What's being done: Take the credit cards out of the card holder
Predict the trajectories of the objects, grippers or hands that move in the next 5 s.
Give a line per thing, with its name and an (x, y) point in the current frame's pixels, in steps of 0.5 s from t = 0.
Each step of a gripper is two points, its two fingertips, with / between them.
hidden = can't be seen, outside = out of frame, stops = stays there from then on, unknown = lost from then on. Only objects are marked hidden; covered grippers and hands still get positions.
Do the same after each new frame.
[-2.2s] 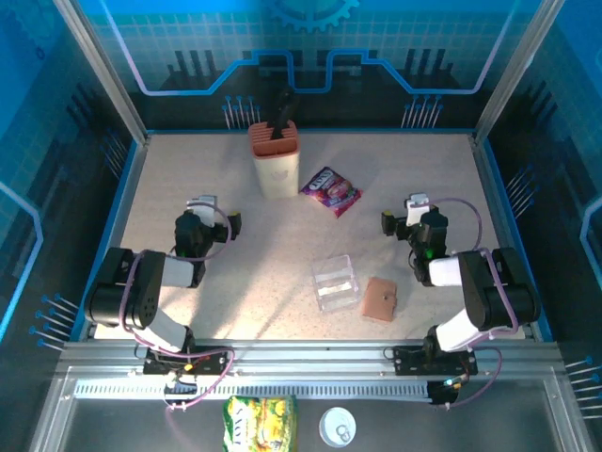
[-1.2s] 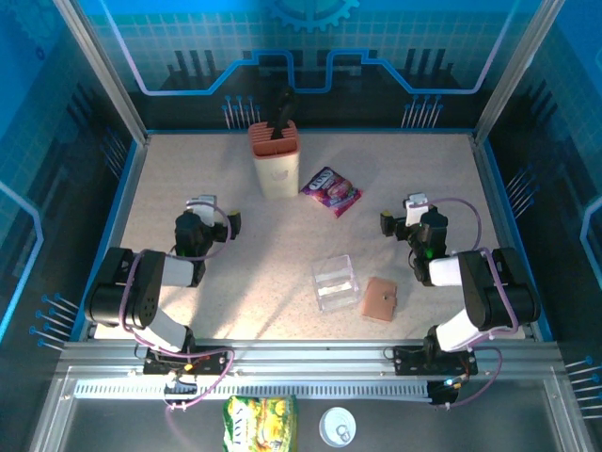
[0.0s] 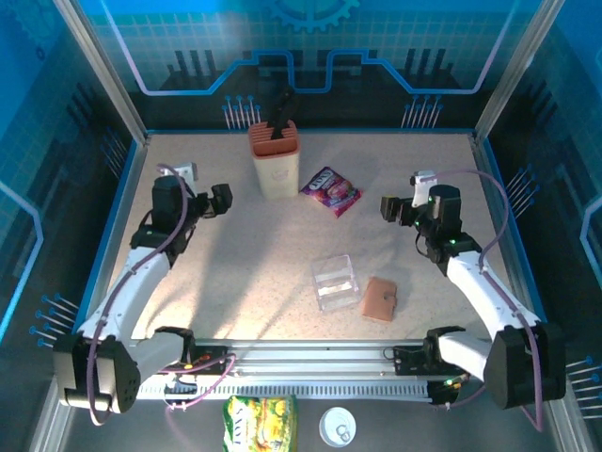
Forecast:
clear plastic card stand: (335, 282) (335, 282) (335, 282) (335, 282) (332, 278) (325, 267) (318, 255) (316, 249) (313, 243) stops
robot's left gripper: (191, 195)/(224, 189) (197, 208)/(230, 205) (195, 219)/(227, 213) (194, 224)/(226, 216) stops
robot's right gripper: (387, 199)/(417, 196) (356, 239)/(379, 233) (355, 262)/(370, 257) (348, 260)/(356, 258) (346, 260)/(350, 259) (347, 260)/(347, 259) (333, 234)/(333, 234) (324, 225)/(324, 225) (331, 222)/(331, 222) (327, 222)/(334, 222) (329, 210)/(338, 210)

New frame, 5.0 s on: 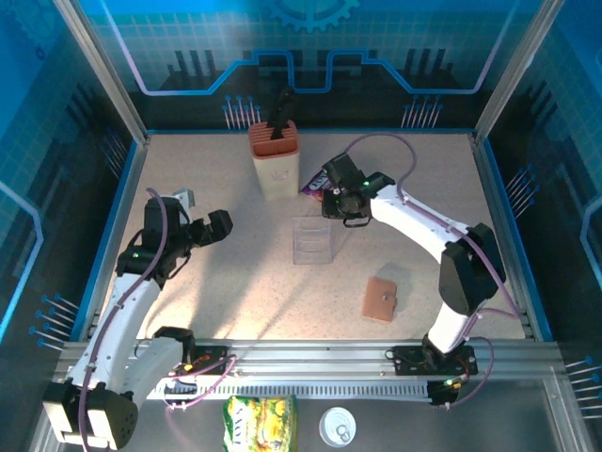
brown leather card holder: (379, 299) (379, 299) (379, 299) (380, 299) (367, 293) (325, 293) (314, 293) (312, 293) (315, 293) stops
robot's left gripper: (195, 229)/(226, 219) (198, 231)/(229, 221) (217, 232)/(245, 222) (226, 234)/(254, 225) (232, 246)/(259, 236) (246, 261)/(273, 251) (258, 273)/(282, 262) (274, 280)/(286, 272) (288, 293)/(298, 287) (305, 285)/(312, 281) (311, 285)/(311, 285)
robot's right gripper: (329, 210)/(338, 210) (355, 241)/(375, 241) (371, 288)/(406, 291) (368, 298)/(397, 304) (359, 295)/(386, 298) (305, 294)/(333, 291) (298, 295)/(329, 291) (318, 284)/(345, 283) (318, 288)/(341, 285) stops

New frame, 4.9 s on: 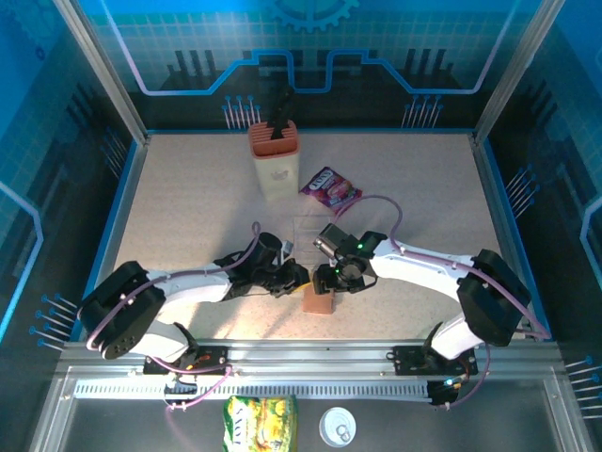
robot's left gripper: (308, 283)/(311, 282) (307, 291)/(307, 291) (302, 290)/(302, 290) (304, 288)/(304, 288) (310, 291)/(310, 291) (309, 292)/(309, 292) stops
robot's right gripper: (321, 290)/(340, 288) (316, 295)/(330, 294) (318, 295)/(328, 294) (320, 295)/(327, 294) (321, 295)/(325, 294) (325, 292)/(332, 291) (330, 295)/(340, 294) (318, 295)/(337, 293) (334, 293)/(345, 293) (332, 299)/(337, 300) (340, 293)/(341, 293)

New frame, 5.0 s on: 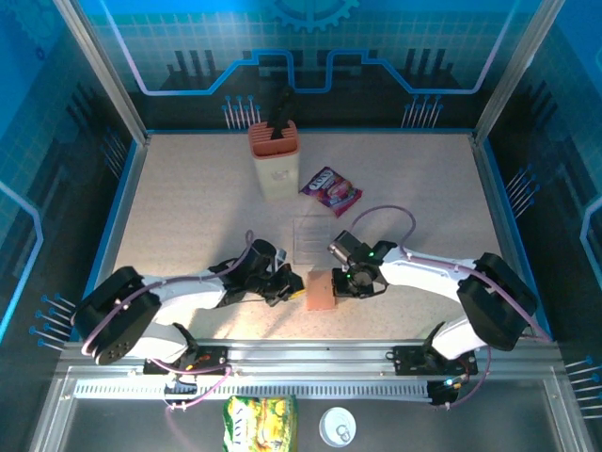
brown leather card holder: (321, 290) (321, 283) (320, 285) (320, 289) (322, 290) (328, 289) (317, 285) (303, 293) stops
robot's left gripper: (305, 290)/(305, 290) (287, 272)/(287, 272) (282, 275)/(282, 275) (284, 289)/(284, 289) (292, 291)/(292, 291) (288, 285)/(288, 285) (288, 282)/(288, 282) (293, 290)/(293, 290) (289, 296)/(289, 296) stops
robot's right gripper: (340, 293)/(341, 293) (336, 283)/(337, 282) (312, 285)/(312, 285) (344, 286)/(345, 286) (353, 293)/(354, 293) (347, 289)/(348, 289) (333, 282)/(334, 282) (317, 289)/(318, 289) (321, 289)/(322, 289) stops

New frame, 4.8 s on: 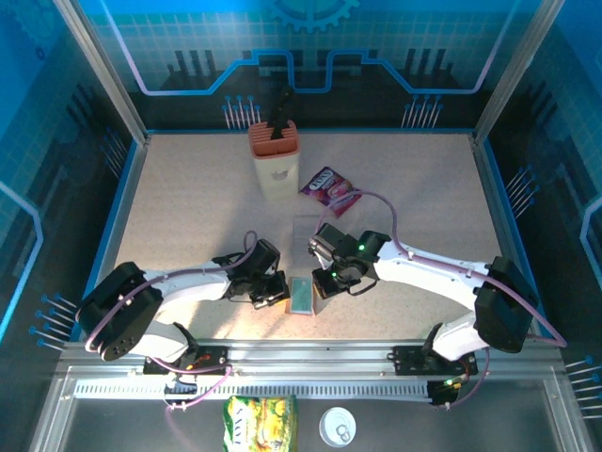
robot's right gripper: (323, 291)/(323, 290) (324, 291)/(325, 290) (349, 296)/(354, 295) (354, 306)/(371, 301) (349, 289)/(367, 285) (321, 276)/(338, 270) (279, 294)/(292, 289) (287, 291)/(301, 287) (290, 291)/(304, 287) (306, 300)/(327, 294) (313, 303)/(333, 297)

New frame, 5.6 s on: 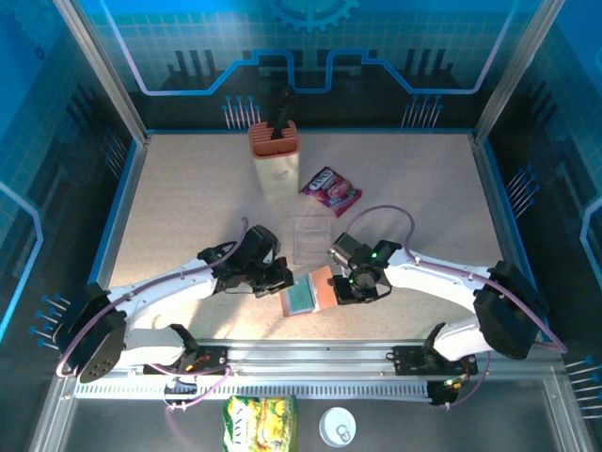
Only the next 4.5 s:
robot's left gripper: (292, 285)/(292, 285) (317, 294)/(317, 294) (321, 297)/(321, 297) (317, 292)/(317, 292) (285, 298)/(285, 298) (280, 306)/(280, 306) (278, 307)/(278, 307) (279, 302)/(279, 302) (280, 304)/(280, 304) (273, 307)/(273, 307)
robot's right gripper: (342, 301)/(344, 301) (338, 304)/(339, 303) (342, 297)/(346, 296) (326, 302)/(329, 302) (314, 301)/(327, 300) (308, 297)/(326, 293) (316, 292)/(338, 286) (316, 300)/(335, 295) (311, 306)/(331, 303) (309, 302)/(323, 300)

